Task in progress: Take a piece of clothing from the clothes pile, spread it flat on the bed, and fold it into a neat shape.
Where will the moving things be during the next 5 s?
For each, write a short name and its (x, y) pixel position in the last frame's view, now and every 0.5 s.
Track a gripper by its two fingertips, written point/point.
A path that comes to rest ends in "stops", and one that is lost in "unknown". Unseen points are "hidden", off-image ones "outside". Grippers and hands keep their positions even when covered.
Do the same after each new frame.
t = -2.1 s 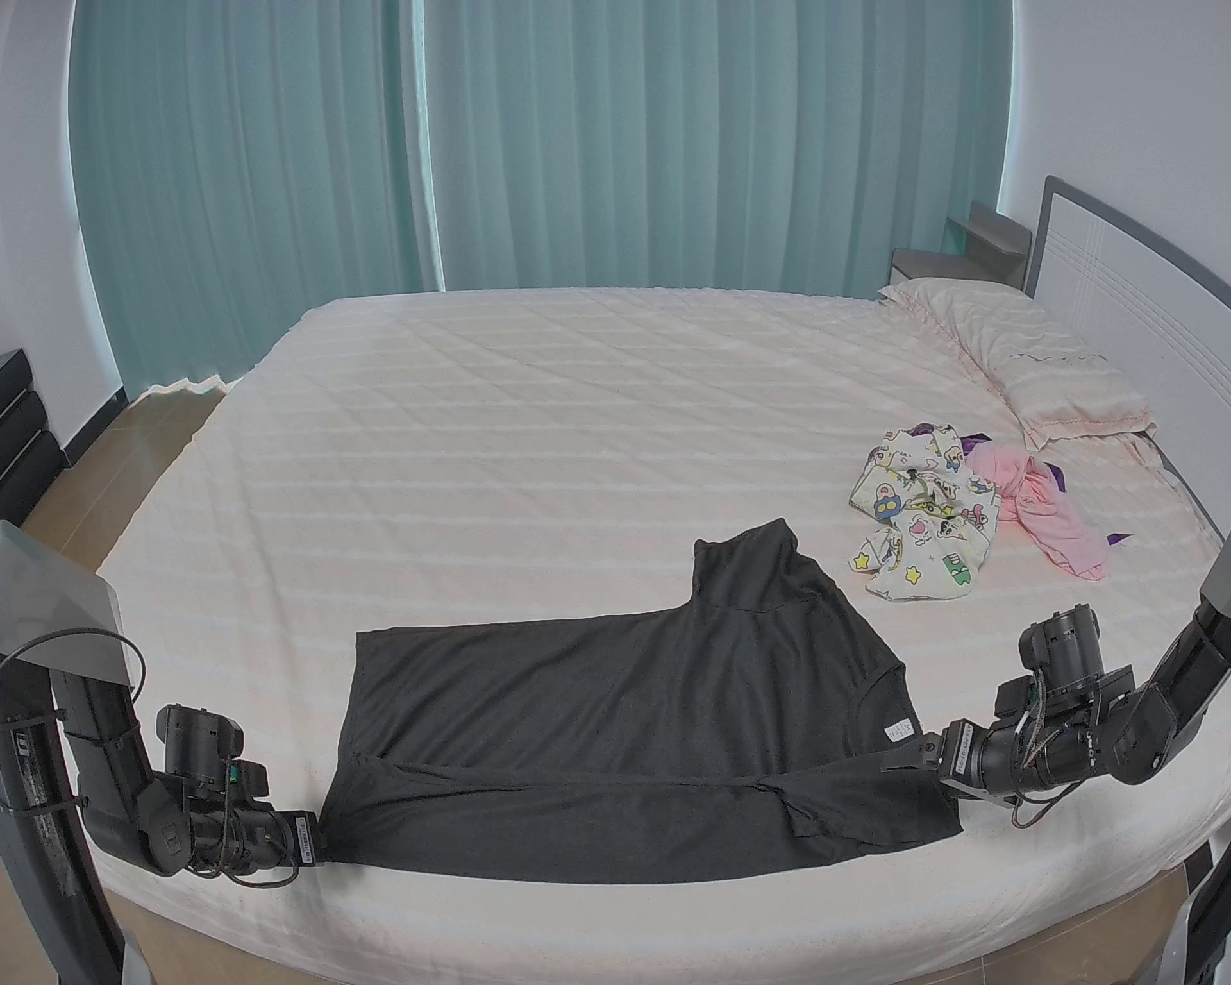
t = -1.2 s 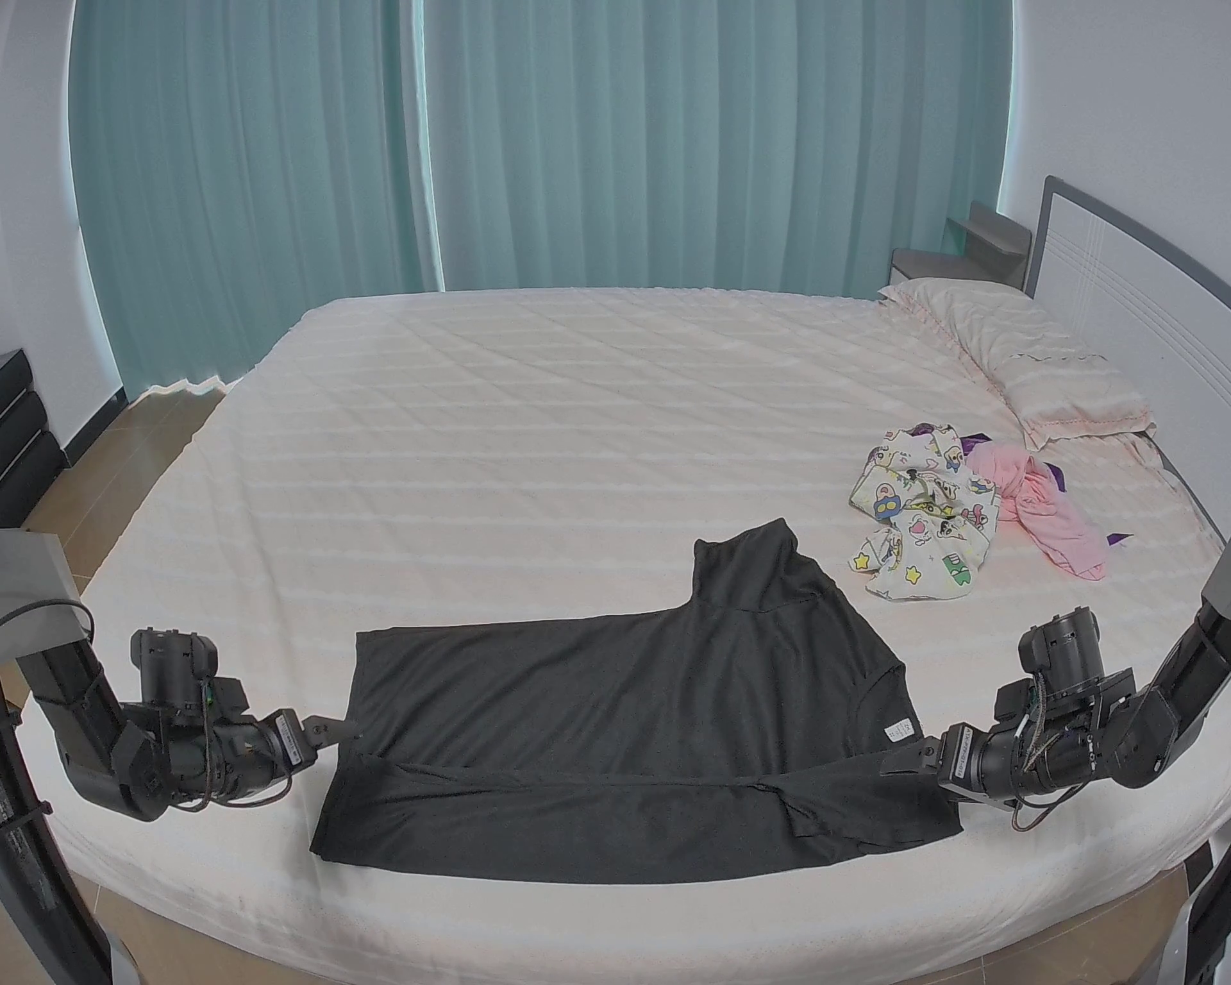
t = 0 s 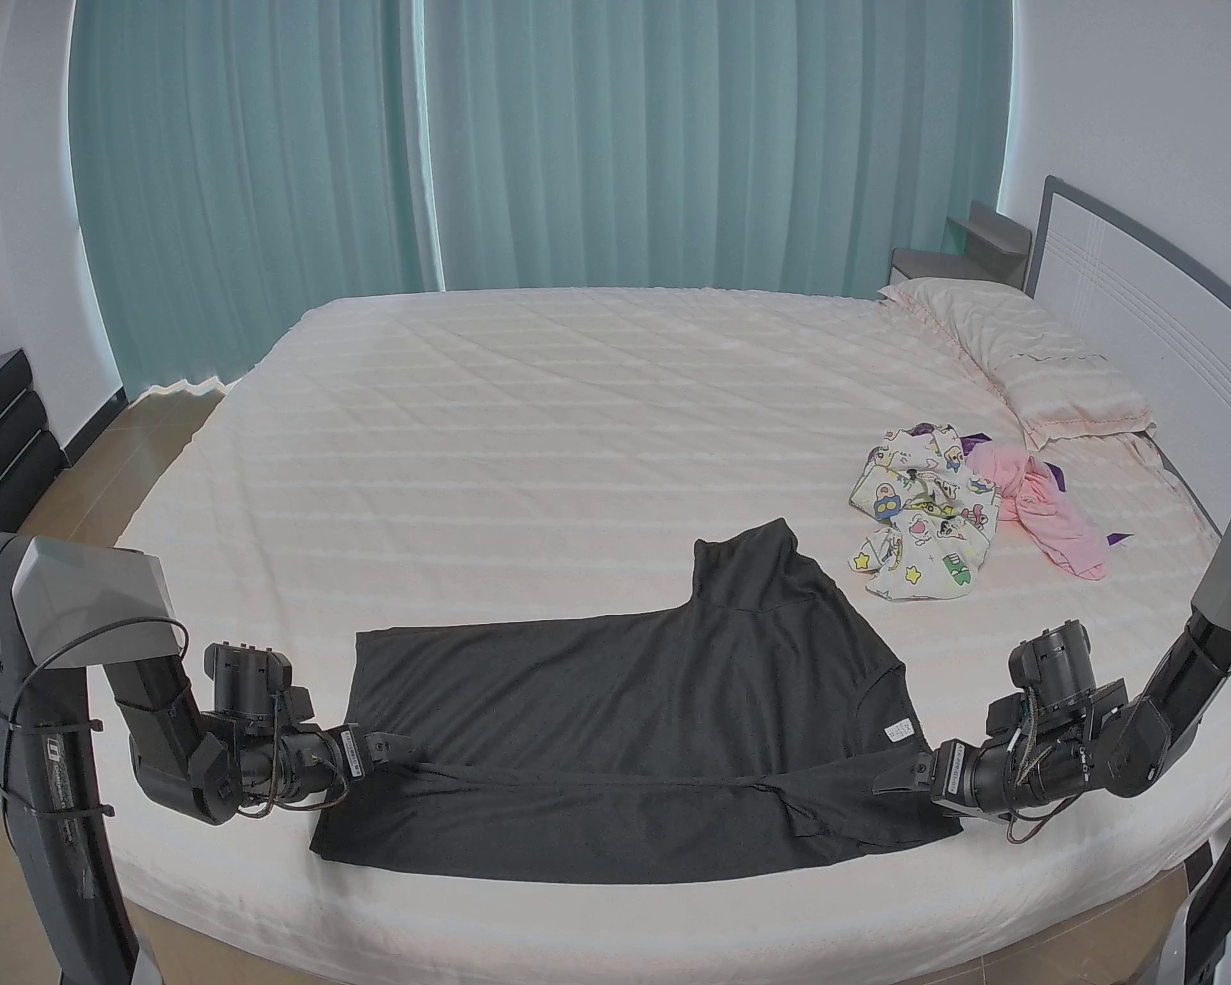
robot's left gripper: (342, 762)/(408, 744) (368, 762)/(381, 759) (365, 757)/(369, 756) (364, 760)/(369, 758) (363, 762)/(368, 760) (363, 762)/(368, 761) (356, 763)/(361, 761) (352, 764)/(356, 763) (340, 767)/(345, 765) (319, 775)/(373, 755) (328, 756)/(387, 724)
robot's right gripper: (877, 784)/(944, 807) (881, 755)/(945, 780) (878, 743)/(937, 752) (862, 746)/(916, 746) (856, 752)/(908, 748) (882, 750)/(887, 749) (895, 730)/(897, 730) (899, 718)/(901, 718) (879, 701)/(882, 701) (864, 692)/(892, 697) (869, 685)/(908, 705)

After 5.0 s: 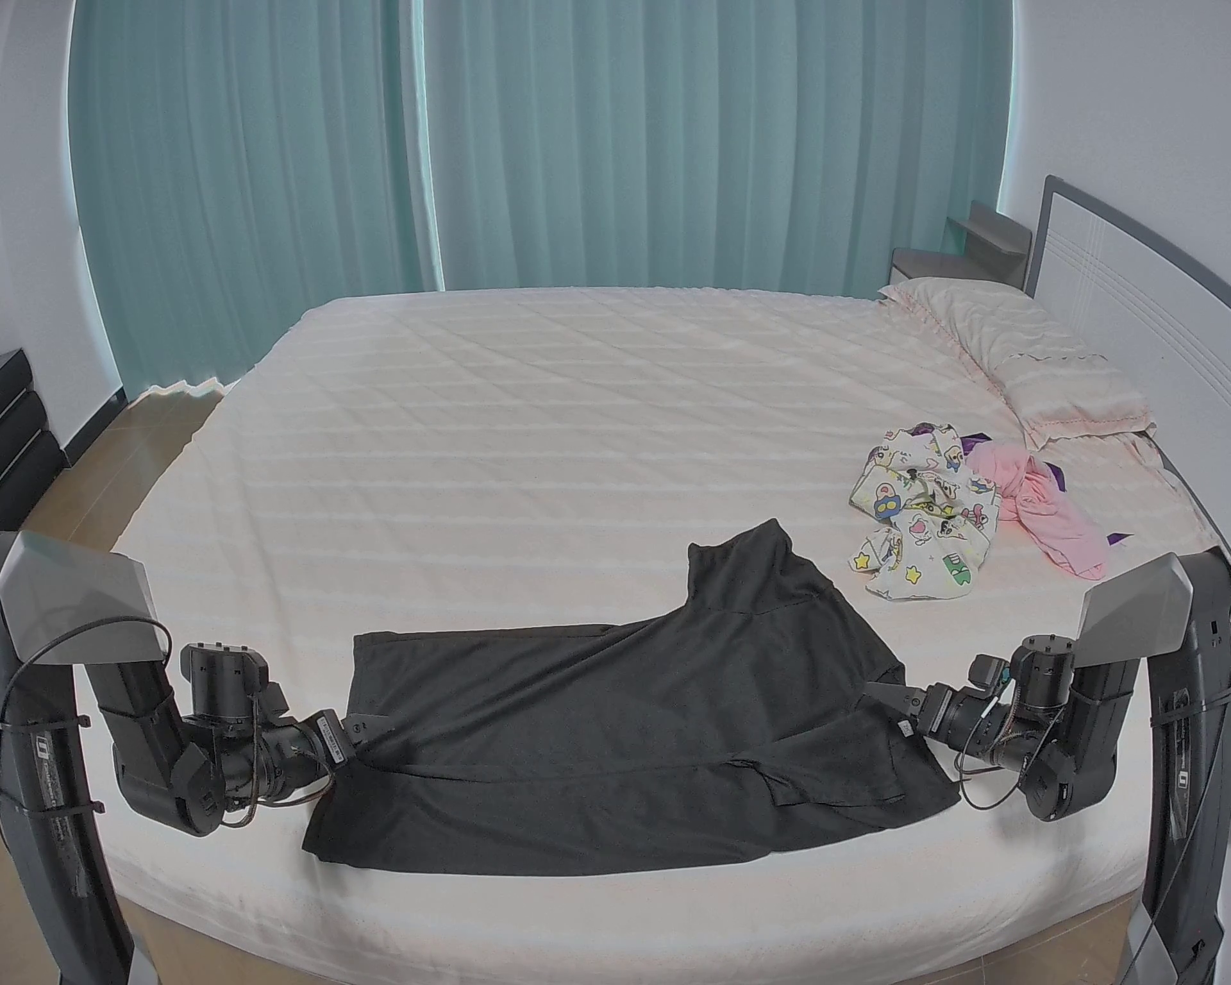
robot's left gripper: (328, 756)/(387, 724) (340, 752)/(344, 751) (319, 752)/(350, 740) (327, 758)/(374, 717) (326, 745)/(371, 703) stops
robot's right gripper: (869, 685)/(908, 705) (872, 695)/(910, 715) (884, 677)/(922, 707) (863, 690)/(904, 738) (856, 729)/(898, 781) (852, 747)/(901, 796) (870, 768)/(875, 773) (877, 760)/(880, 763) (889, 749)/(892, 751) (896, 747)/(899, 749) (898, 768)/(903, 771)

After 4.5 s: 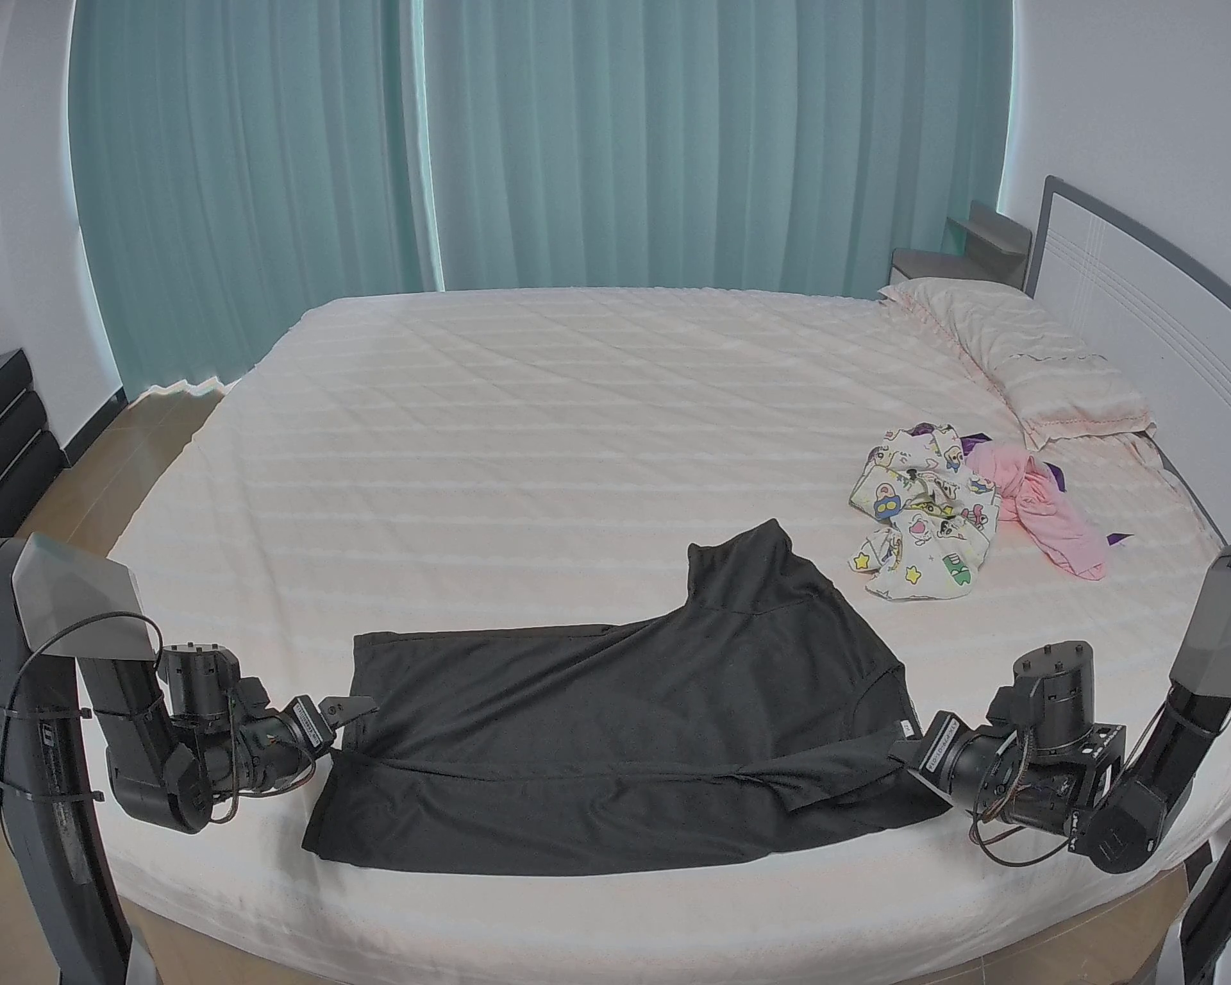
robot's left gripper: (327, 746)/(371, 704) (327, 746)/(372, 705) (327, 746)/(372, 705) (327, 745)/(372, 704) (327, 746)/(373, 705) (327, 746)/(373, 705) (327, 746)/(373, 705) (327, 746)/(373, 705) (321, 745)/(366, 702) (289, 717)/(330, 671) (299, 717)/(341, 671)
robot's right gripper: (896, 747)/(899, 749) (898, 768)/(903, 771) (877, 753)/(939, 786) (857, 708)/(912, 746) (866, 692)/(916, 734) (856, 712)/(905, 752) (874, 727)/(879, 731) (879, 705)/(881, 707) (876, 681)/(918, 722) (889, 685)/(928, 730) (889, 680)/(926, 726)

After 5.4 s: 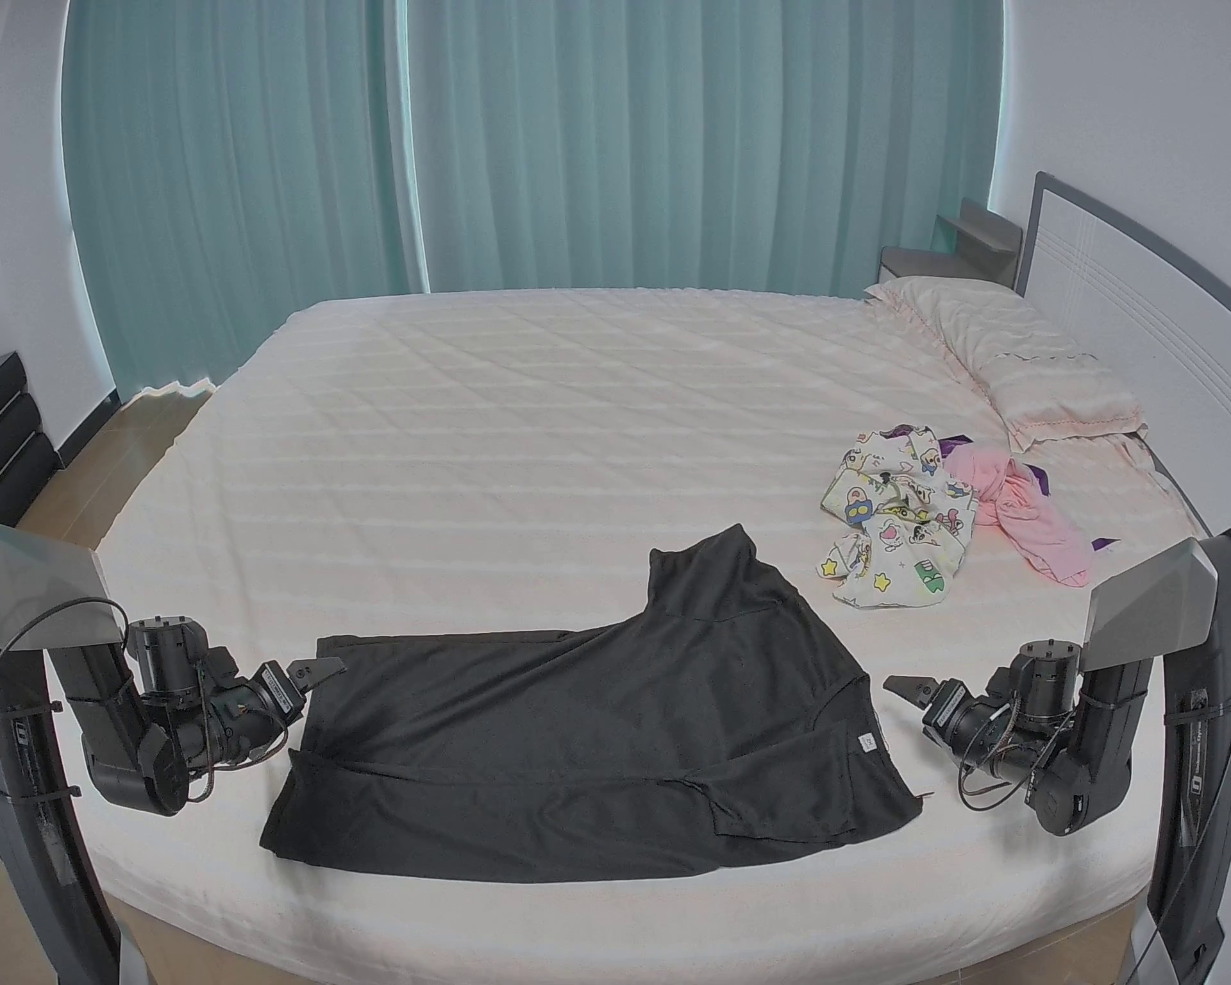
black T-shirt: (600, 733) (598, 773) (598, 779) (598, 779) (598, 779) (597, 776) stops
robot's left gripper: (297, 711)/(338, 665) (283, 689)/(323, 638) (291, 686)/(335, 639) (300, 700)/(347, 660) (306, 693)/(348, 658) (304, 647)/(307, 644) (283, 637)/(285, 634) stops
robot's right gripper: (888, 681)/(926, 727) (885, 685)/(923, 730) (879, 688)/(918, 733) (879, 688)/(918, 733) (879, 689)/(918, 733) (877, 694)/(917, 738) (873, 664)/(912, 708) (813, 616)/(868, 640) (764, 595)/(823, 592) (743, 604)/(788, 603) (774, 582)/(777, 582)

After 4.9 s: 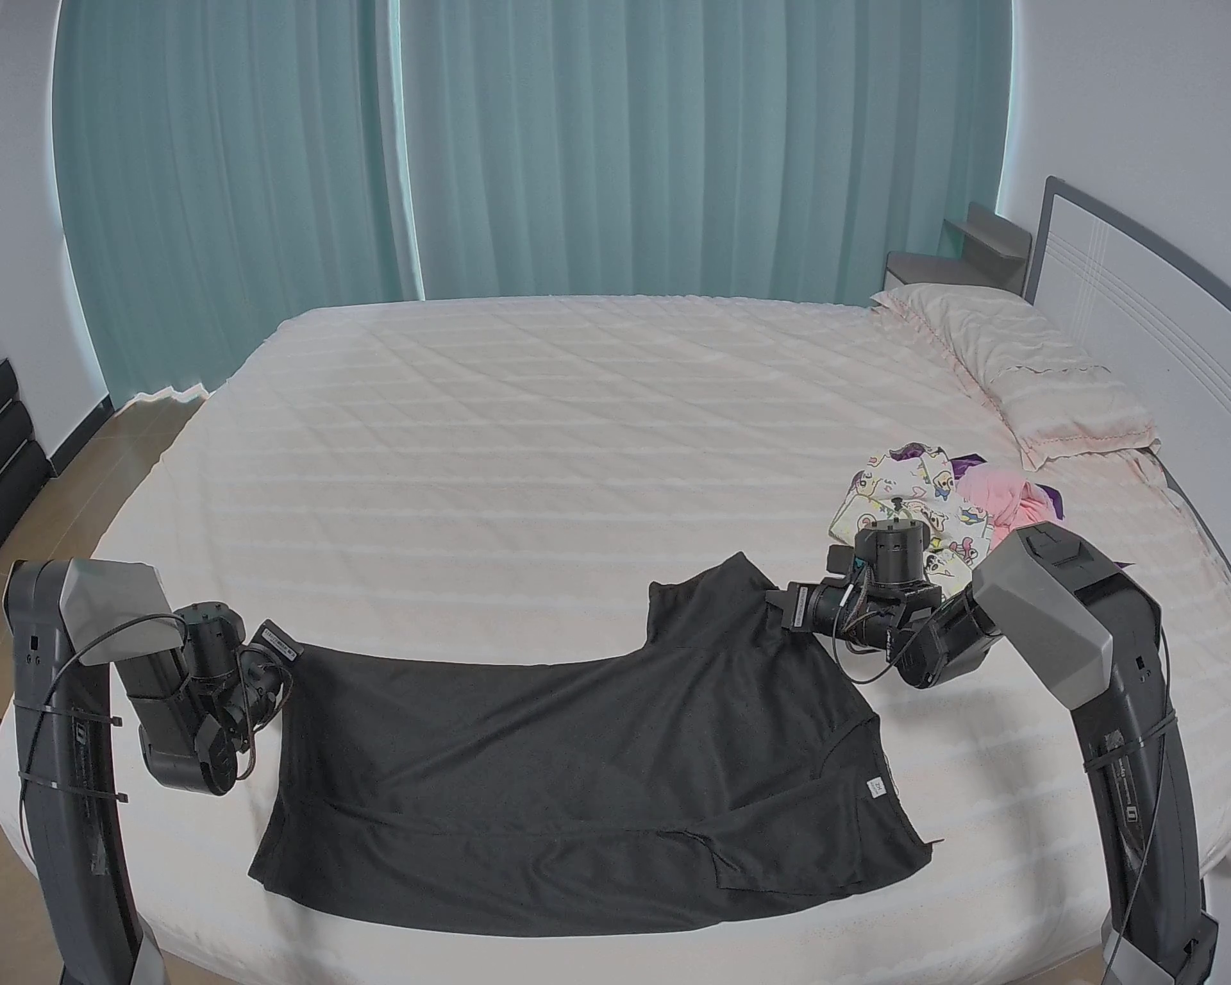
black T-shirt: (592, 771) (590, 769) (587, 767) (583, 764) (580, 761) (582, 771) (588, 796) (593, 815) (594, 823) stops
robot's left gripper: (284, 642)/(286, 639) (266, 632)/(268, 629) (262, 630)/(264, 626) (264, 633)/(267, 630) (247, 619)/(249, 616) (247, 637)/(250, 633) (256, 688)/(259, 686) (265, 743)/(268, 741) (280, 807)/(284, 805) (279, 815)/(283, 813) (244, 830)/(293, 792)
robot's right gripper: (771, 593)/(774, 593) (792, 580)/(795, 581) (798, 587)/(801, 587) (808, 590)/(811, 591) (799, 576)/(802, 577) (818, 599)/(821, 600) (829, 662)/(833, 662) (843, 728)/(846, 728) (852, 760)/(855, 760) (863, 771)/(866, 770) (845, 771)/(901, 763)

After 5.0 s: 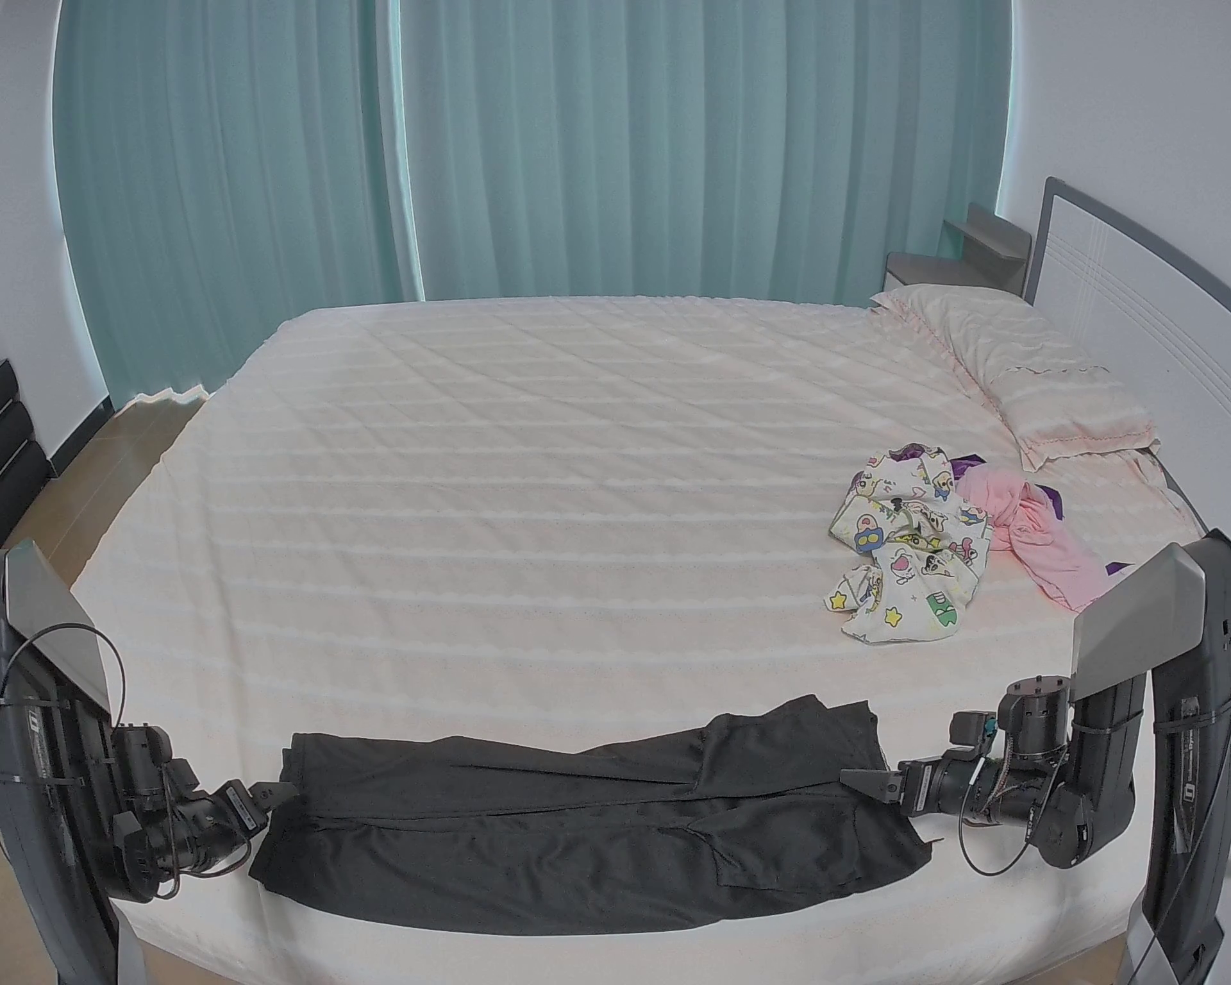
black T-shirt: (594, 827) (595, 818) (596, 775) (596, 744) stops
robot's left gripper: (244, 830)/(293, 792) (229, 786)/(255, 724) (237, 810)/(273, 754) (259, 822)/(303, 770) (269, 812)/(313, 757) (276, 786)/(281, 779) (271, 818)/(274, 815) (246, 827)/(294, 775) (246, 724)/(292, 668) (293, 690)/(340, 640) (298, 701)/(348, 656)
robot's right gripper: (845, 771)/(901, 763) (837, 706)/(886, 726) (835, 700)/(882, 727) (831, 708)/(879, 734) (830, 710)/(877, 736) (829, 711)/(877, 737) (830, 712)/(877, 738) (830, 712)/(878, 738) (831, 714)/(878, 740) (827, 724)/(875, 750) (825, 728)/(873, 753)

